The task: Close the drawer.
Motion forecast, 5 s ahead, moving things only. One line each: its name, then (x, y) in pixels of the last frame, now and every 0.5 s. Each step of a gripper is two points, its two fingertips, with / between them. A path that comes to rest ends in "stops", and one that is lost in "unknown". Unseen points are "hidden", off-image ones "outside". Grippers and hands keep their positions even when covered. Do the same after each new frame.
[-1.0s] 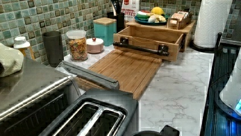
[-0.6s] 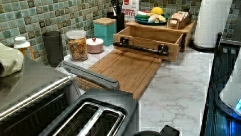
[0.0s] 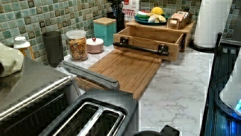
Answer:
wooden drawer with black handle: (149, 42) (149, 42) (149, 42) (149, 42) (150, 42) (151, 41) (153, 40) (157, 36) (158, 34) stops
black robot gripper: (118, 15)/(119, 15) (121, 31)/(123, 30) (124, 42)/(126, 41) (128, 52)/(130, 52) (130, 53)/(132, 52) (132, 51)/(134, 51) (134, 50)/(136, 49) (141, 43)/(143, 43) (144, 40)/(146, 40) stops

